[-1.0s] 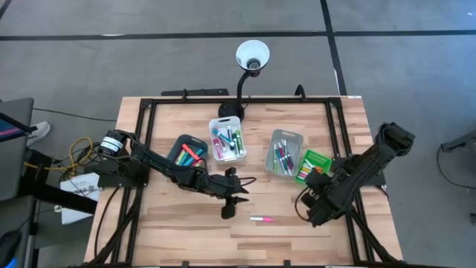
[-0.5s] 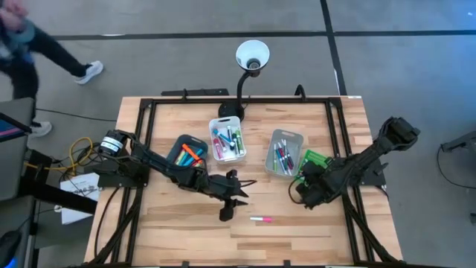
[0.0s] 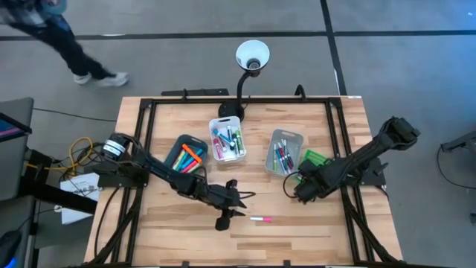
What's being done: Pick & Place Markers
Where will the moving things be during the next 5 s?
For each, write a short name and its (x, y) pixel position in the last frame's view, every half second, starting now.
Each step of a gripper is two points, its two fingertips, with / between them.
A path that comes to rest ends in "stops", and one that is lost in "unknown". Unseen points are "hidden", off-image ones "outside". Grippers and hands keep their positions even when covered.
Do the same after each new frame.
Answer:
robot's left gripper: (246, 209)/(245, 215) (253, 213)/(252, 219) (253, 216)/(252, 222) (253, 215)/(253, 218) (254, 213)/(254, 214) (254, 214)/(254, 214) (254, 215)/(254, 215) (254, 215)/(254, 215) (254, 214)/(254, 215) (254, 213)/(254, 213) (232, 186)/(232, 191)
robot's right gripper: (307, 180)/(314, 174) (293, 174)/(299, 168) (270, 190)/(273, 185) (268, 204)/(270, 198) (269, 222)/(271, 213) (264, 219)/(267, 209) (268, 214)/(270, 207) (273, 212)/(274, 209) (308, 183)/(309, 182) (312, 176)/(314, 173) (310, 177)/(313, 173)

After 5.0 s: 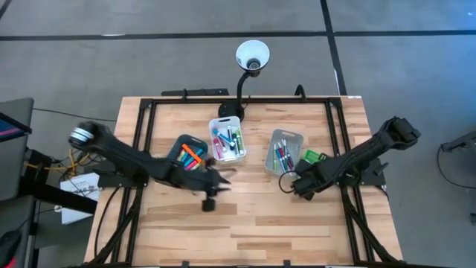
robot's left gripper: (232, 186)/(232, 191) (195, 167)/(195, 170) (191, 165)/(191, 165) (193, 155)/(193, 155) stops
robot's right gripper: (310, 177)/(313, 173) (291, 172)/(292, 166) (296, 165)/(296, 161) (296, 158)/(296, 157) stops

